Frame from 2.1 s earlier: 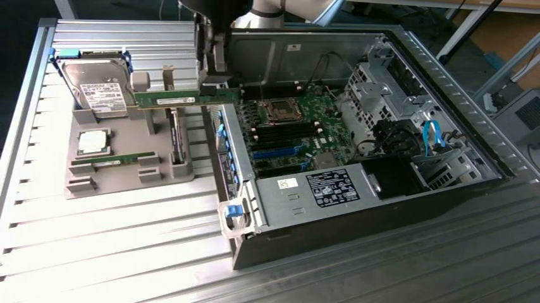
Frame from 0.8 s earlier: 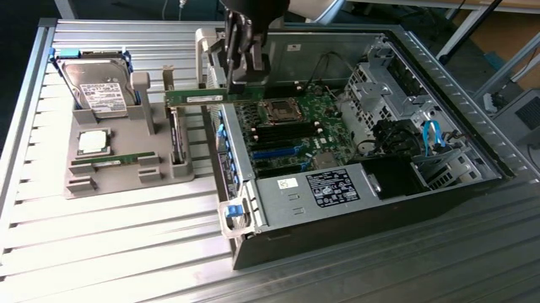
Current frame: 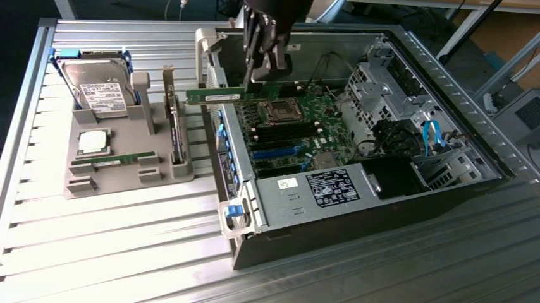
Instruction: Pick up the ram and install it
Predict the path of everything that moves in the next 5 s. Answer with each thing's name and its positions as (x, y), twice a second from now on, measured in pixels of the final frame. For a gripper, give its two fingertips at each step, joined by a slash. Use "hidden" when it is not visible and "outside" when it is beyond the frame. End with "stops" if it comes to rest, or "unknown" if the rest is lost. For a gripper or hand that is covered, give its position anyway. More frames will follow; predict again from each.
green RAM stick: (233, 94) (243, 94) (255, 93) (267, 92) (280, 91) (288, 91) (295, 90) (303, 89) (310, 89) (316, 88) (316, 88)
black robot gripper: (253, 93)/(253, 88) (263, 92)/(263, 88) (274, 91)/(274, 87) (287, 90)/(286, 86) (299, 89)/(298, 85) (308, 89)/(307, 85) (315, 88)/(314, 84) (322, 88)/(321, 84) (329, 88)/(328, 84) (335, 88)/(334, 83) (336, 88)/(335, 83)

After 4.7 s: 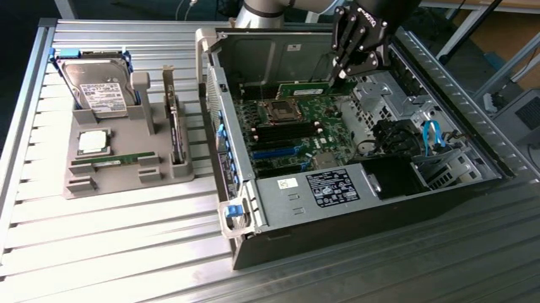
green RAM stick: (316, 88) (316, 88) (316, 88) (316, 87) (314, 84) (313, 82) (311, 79) (310, 77) (309, 74) (308, 72) (307, 70)
black robot gripper: (336, 88)/(335, 83) (336, 88)/(335, 83) (336, 88)/(335, 83) (335, 86)/(334, 81) (334, 83)/(333, 78) (332, 80)/(331, 75) (331, 77)/(330, 73) (329, 75)/(328, 70) (328, 72)/(327, 68) (326, 70)/(325, 66) (325, 69)/(324, 64)

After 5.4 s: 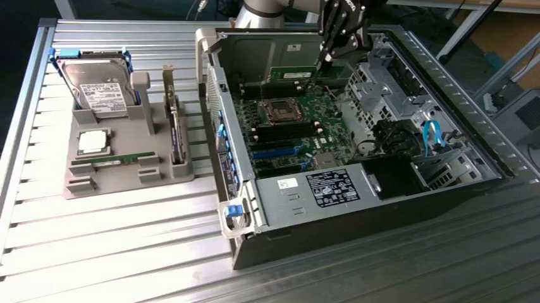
green RAM stick: (306, 72) (306, 75) (305, 77) (304, 80) (303, 82) (302, 84) (301, 86) (301, 88) (299, 93) (297, 98) (295, 103)
black robot gripper: (323, 71)/(322, 66) (322, 73)/(321, 69) (321, 76)/(320, 71) (320, 78)/(319, 74) (319, 80)/(318, 76) (318, 83)/(317, 78) (317, 85)/(317, 81) (317, 87)/(316, 83) (315, 92)/(314, 88) (312, 97)/(311, 93) (310, 102)/(309, 98)

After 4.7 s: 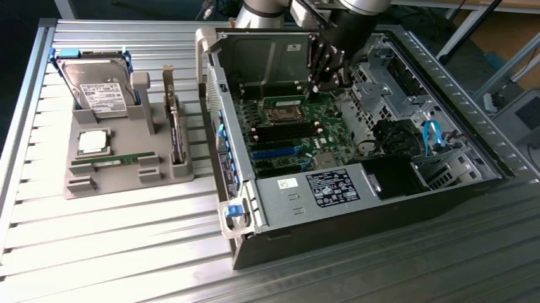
green RAM stick: (296, 100) (294, 105) (293, 109) (291, 113) (290, 117) (289, 120) stops
black robot gripper: (311, 99)/(310, 95) (309, 104)/(308, 100) (307, 109)/(306, 104) (305, 112)/(304, 108) (304, 116)/(303, 112) (303, 119)/(302, 115) (302, 121)/(301, 117) stops

